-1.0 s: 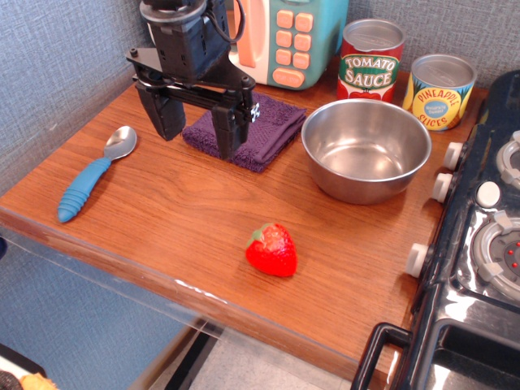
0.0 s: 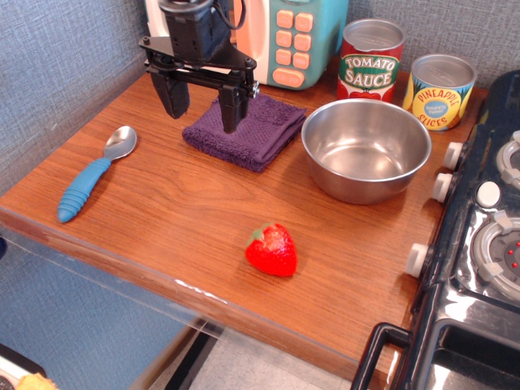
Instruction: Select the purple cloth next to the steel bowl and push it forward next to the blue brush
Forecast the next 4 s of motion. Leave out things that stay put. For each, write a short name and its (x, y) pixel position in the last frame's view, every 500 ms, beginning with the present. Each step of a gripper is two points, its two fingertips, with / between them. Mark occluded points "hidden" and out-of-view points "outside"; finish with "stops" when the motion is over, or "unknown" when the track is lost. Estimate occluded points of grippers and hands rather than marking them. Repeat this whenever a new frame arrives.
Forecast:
folded purple cloth: (245, 128) (245, 128) (247, 128) (252, 125) (253, 125) (240, 148) (214, 187) stops
black robot gripper: (178, 116)/(230, 132) (190, 117)/(237, 131) (213, 124)/(257, 136) (228, 122)/(271, 135) (229, 124)/(271, 137) (211, 146)/(254, 162) (157, 192)/(205, 216) (141, 170)/(193, 192) (147, 128)/(199, 141)

